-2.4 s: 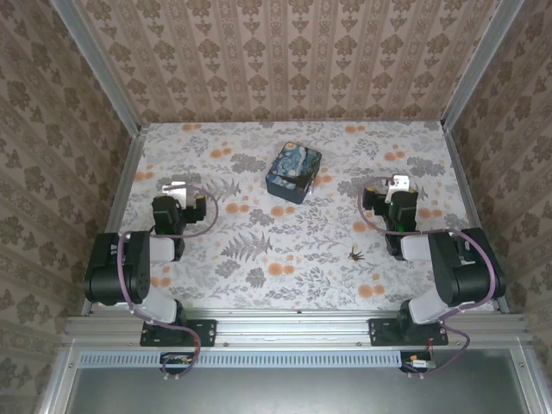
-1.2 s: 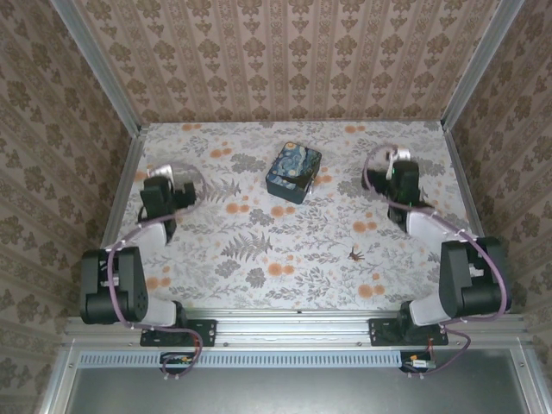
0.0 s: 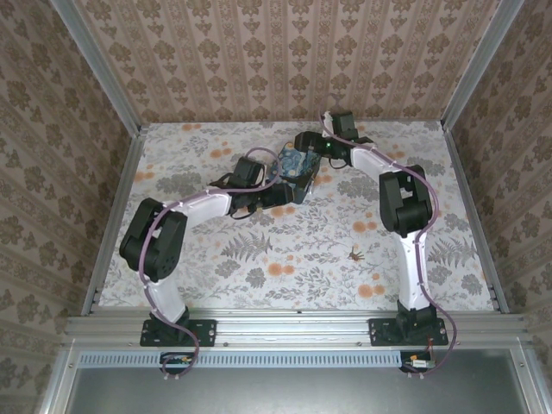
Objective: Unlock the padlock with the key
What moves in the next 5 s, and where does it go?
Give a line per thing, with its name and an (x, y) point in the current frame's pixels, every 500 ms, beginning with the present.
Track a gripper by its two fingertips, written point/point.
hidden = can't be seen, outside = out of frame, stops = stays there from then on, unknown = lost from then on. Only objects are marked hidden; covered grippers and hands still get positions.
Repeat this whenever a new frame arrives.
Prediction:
Starry Night tin box: (293, 173) (286, 187) (281, 197) stops
small metal padlock: (310, 189) (299, 204) (290, 217) (288, 222) stops
robot's left gripper: (267, 202)/(289, 197) (262, 194)/(282, 186) (249, 206)/(271, 198) (230, 204)/(252, 196) (247, 200)/(269, 193) (250, 192)/(271, 184) (200, 176)/(230, 173) (227, 208)/(257, 211) (247, 223)/(277, 228) (247, 217)/(277, 222) (244, 211)/(273, 217)
robot's right gripper: (296, 143)/(318, 148) (290, 167)/(308, 168) (283, 192)/(304, 190) (303, 187)/(327, 188) (287, 185)/(309, 186) (287, 190)/(310, 191) (337, 214)/(351, 218) (358, 255)/(368, 260) (351, 250)/(361, 259) (353, 255)/(361, 264) (355, 257)/(360, 263)

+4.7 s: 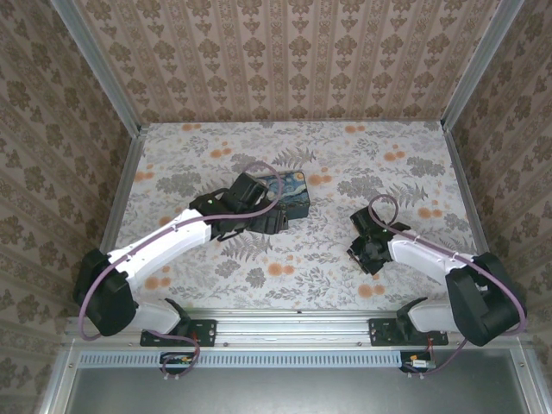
small keys on a ring: (355, 255) (353, 253) (333, 242) (314, 230) (301, 230) (299, 229) (298, 229) (297, 224) (293, 205) (290, 199) (288, 201)
robot's left gripper: (245, 214)/(275, 220) (243, 211)/(272, 216) (247, 205)/(276, 210) (286, 202)/(298, 200) (293, 211)/(297, 210) (295, 212)/(298, 212) (297, 214)/(298, 214) (295, 214)/(295, 214) (283, 192)/(283, 192) stops
robot's right gripper: (354, 256)/(361, 264) (354, 251)/(356, 253) (353, 245)/(353, 245) (314, 223)/(314, 223) (300, 226)/(300, 226) (299, 226)/(299, 226) (297, 225)/(297, 225) (296, 224)/(299, 223) (295, 204)/(302, 210) (297, 189)/(304, 194) (283, 183)/(289, 186)

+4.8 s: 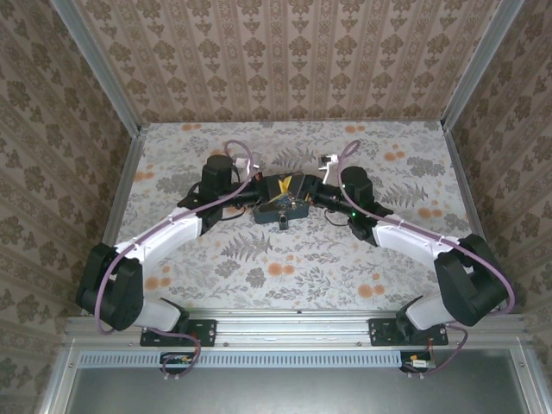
small keys on a ring: (289, 199) (287, 204) (284, 205) (283, 202) (283, 200) (282, 201) (282, 201) (284, 205) (286, 210) stops
robot's left gripper: (287, 189)/(287, 189) (285, 192)/(285, 192) (284, 187)/(284, 187) (284, 184)/(284, 184) (282, 185)/(282, 185) (282, 186)/(282, 186) (282, 184)/(282, 184) (276, 189)/(278, 186) (277, 196)/(281, 194) (285, 203)/(286, 203) (286, 199)/(286, 199)
robot's right gripper: (284, 182)/(291, 186) (284, 190)/(289, 194) (286, 195)/(289, 198) (286, 194)/(288, 196) (288, 191)/(289, 193) (286, 192)/(287, 194) (286, 192)/(286, 192) (289, 196)/(289, 196) (291, 203)/(291, 203) stops

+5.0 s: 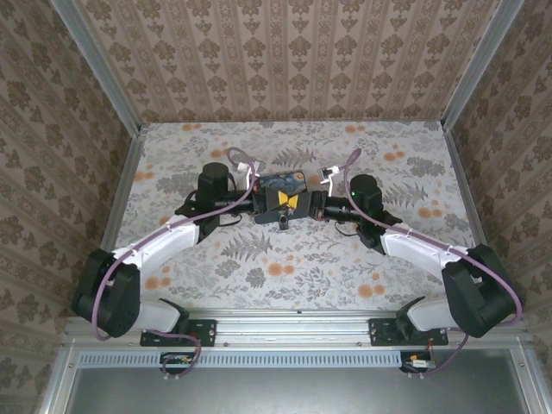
Starry Night tin box: (279, 198) (279, 198) (279, 198) (279, 198) (279, 198) (279, 198) (279, 198) (279, 199) (273, 210) (274, 224) (274, 225)
small keys on a ring: (286, 210) (285, 204) (286, 205) (304, 207) (325, 216) (328, 218) (330, 219) (332, 223) (336, 222) (337, 228) (321, 236)
robot's left gripper: (286, 199)/(286, 199) (286, 192)/(286, 192) (286, 193)/(286, 193) (257, 203)/(272, 197) (263, 240)/(285, 238) (276, 225)/(296, 222) (276, 227)/(288, 225) (279, 227)/(287, 226) (272, 227)/(279, 225) (275, 237)/(282, 233) (275, 218)/(291, 207)
robot's right gripper: (289, 202)/(290, 203) (288, 197)/(288, 198) (291, 198)/(291, 198) (309, 200)/(309, 200) (328, 210)/(328, 210) (336, 219)/(336, 219) (336, 219)/(336, 219) (336, 220)/(336, 220) (339, 216)/(339, 216) (340, 223)/(340, 223) (326, 232)/(326, 232)

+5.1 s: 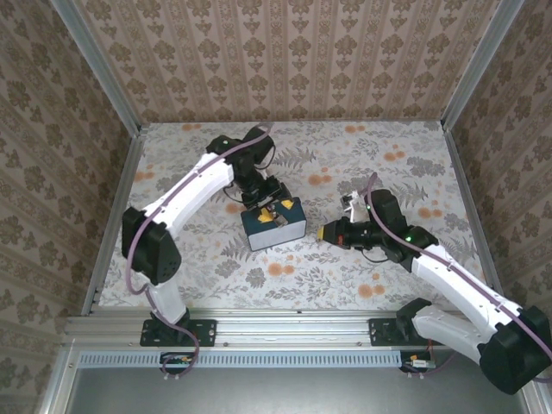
Starry Night tin box: (273, 224) (273, 224) (273, 224) (273, 224) (273, 224) (276, 223) (283, 223) (286, 223) stops
small metal padlock: (280, 219) (280, 219) (280, 219) (280, 219) (280, 219) (284, 217) (292, 215) (296, 213) stops
small keys on a ring: (317, 238) (312, 236) (307, 233) (306, 232) (305, 231) (304, 230) (307, 229) (310, 227) stops
robot's left gripper: (272, 218)/(288, 208) (258, 195)/(270, 210) (279, 183)/(274, 205) (285, 206)/(276, 225) (287, 209)/(277, 227) (287, 212)/(280, 226) (294, 214)/(290, 222) (298, 212)/(295, 220) stops
robot's right gripper: (319, 234)/(319, 234) (307, 235)/(307, 235) (309, 232)/(309, 232) (310, 231)/(310, 231) (308, 228)/(308, 228) (307, 228)/(307, 228) (310, 226)/(310, 226) (314, 225)/(314, 225) stops

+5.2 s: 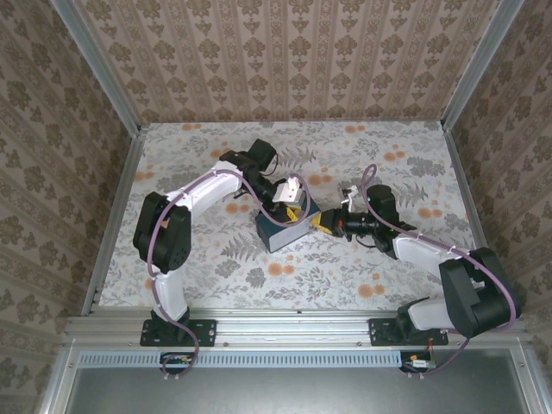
robot's right gripper: (313, 222)/(313, 222) (312, 222)/(312, 222) (311, 221)/(311, 221) (310, 221)/(310, 221) (309, 220)/(309, 220) (307, 219)/(307, 219) (304, 218)/(305, 219) (319, 215)/(324, 217) (310, 221)/(314, 215) (302, 223)/(306, 214) (300, 223)/(304, 215)

